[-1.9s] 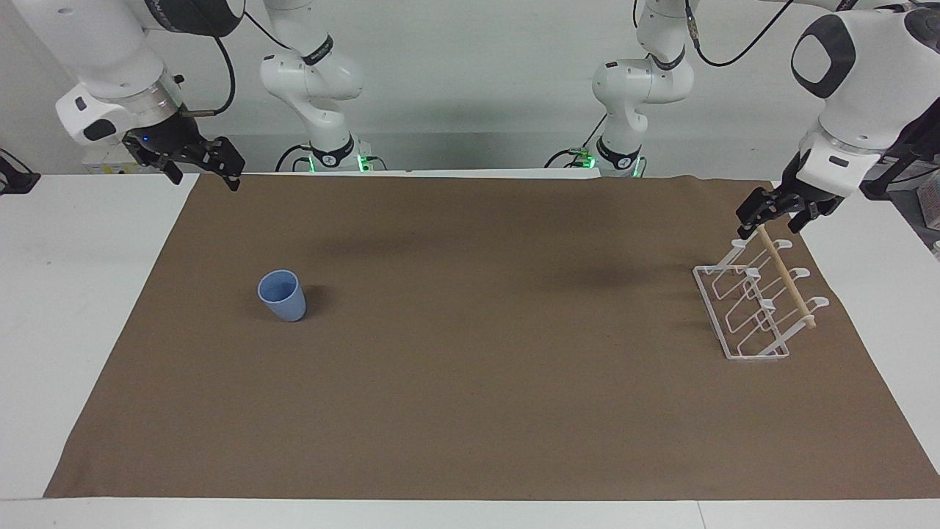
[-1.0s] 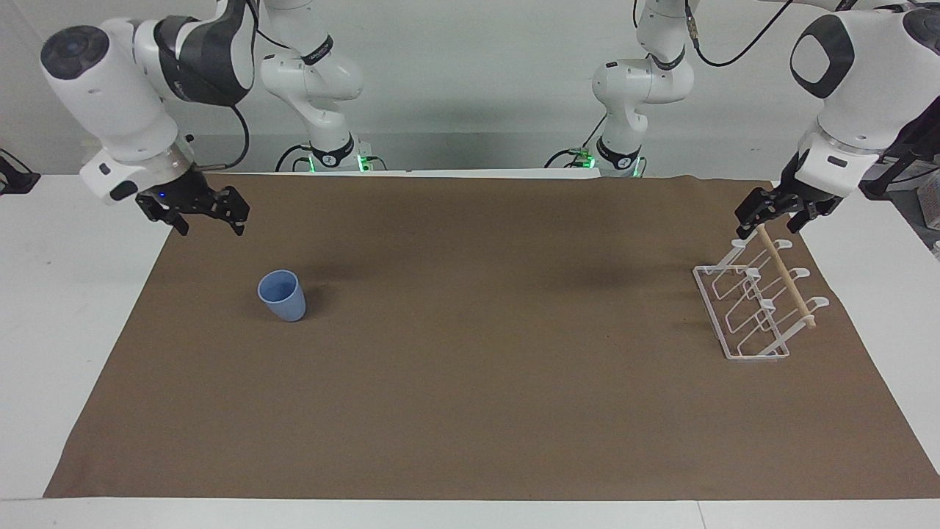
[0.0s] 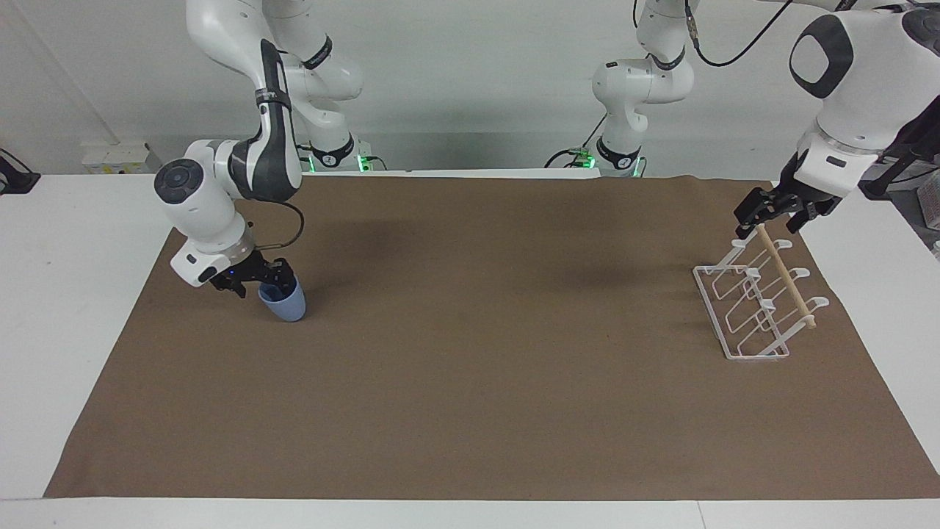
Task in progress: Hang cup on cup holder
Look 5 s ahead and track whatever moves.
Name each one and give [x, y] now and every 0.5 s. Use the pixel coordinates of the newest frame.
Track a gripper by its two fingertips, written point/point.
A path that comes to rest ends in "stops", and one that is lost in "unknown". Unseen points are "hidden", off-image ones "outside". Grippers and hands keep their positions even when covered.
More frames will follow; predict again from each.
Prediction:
blue cup: [282, 295] [286, 289] [294, 278] [382, 240] [476, 206] [530, 198] [542, 195] stops
robot's left gripper: [744, 234]/[791, 228] [744, 234]/[791, 228] [745, 234]/[792, 228] [744, 234]/[791, 228] [707, 236]/[738, 218] [641, 233]/[651, 202] [594, 230]/[593, 196] [573, 232]/[567, 198] [557, 228]/[551, 194] [549, 227]/[544, 201] [549, 227]/[543, 201]
robot's right gripper: [243, 292]/[283, 289] [263, 294]/[269, 293] [274, 281]/[276, 280] [369, 236]/[370, 235] [459, 213]/[461, 212] [515, 203]/[516, 202] [525, 200]/[527, 200] stops

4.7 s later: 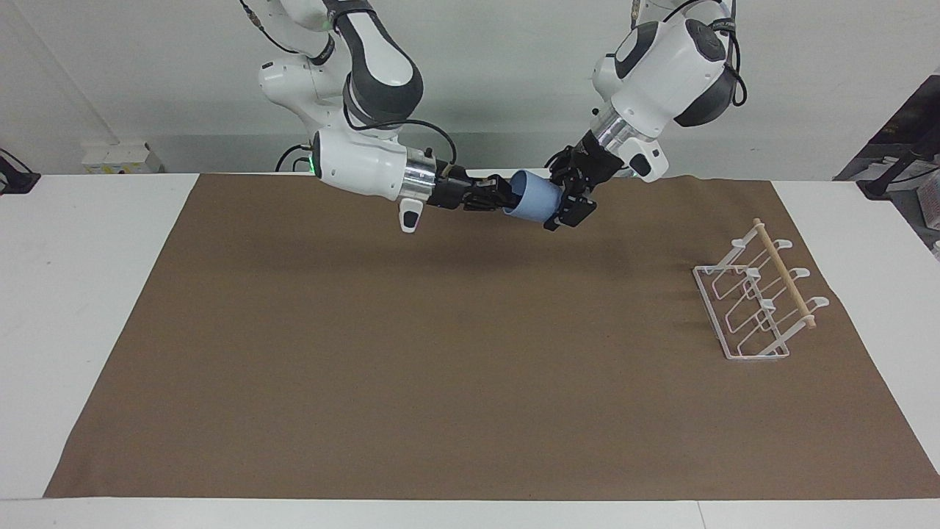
blue cup: [538, 198] [541, 199] [605, 225] [719, 244] [786, 278] [798, 297] [791, 304] [775, 306] [774, 310] [758, 319] [752, 320]
robot's left gripper: [549, 227]/[544, 201] [551, 228]/[545, 202] [626, 250]/[616, 223] [751, 258]/[739, 232] [814, 294]/[809, 262] [834, 315]/[831, 281] [819, 319]/[816, 286] [802, 321]/[799, 289] [799, 325]/[796, 292] [790, 328]/[788, 284] [787, 326]/[791, 281]
robot's right gripper: [523, 204]/[524, 203] [511, 209]/[525, 201] [400, 238]/[434, 223] [288, 253]/[334, 249] [206, 195]/[259, 201] [187, 182]/[241, 189] stops

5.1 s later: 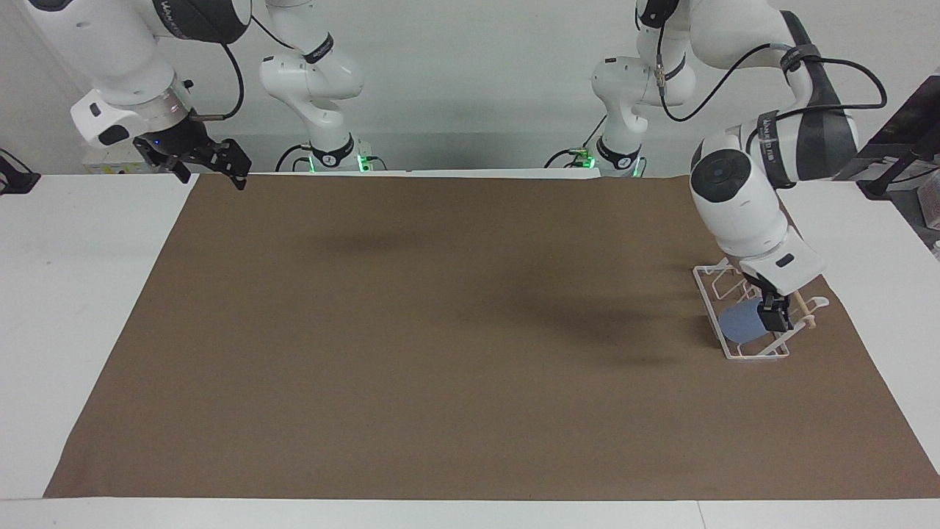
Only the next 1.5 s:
robot's left gripper: [788, 325]/[793, 279] [759, 311]/[778, 273] [745, 272]/[785, 253] [743, 244]/[792, 239]

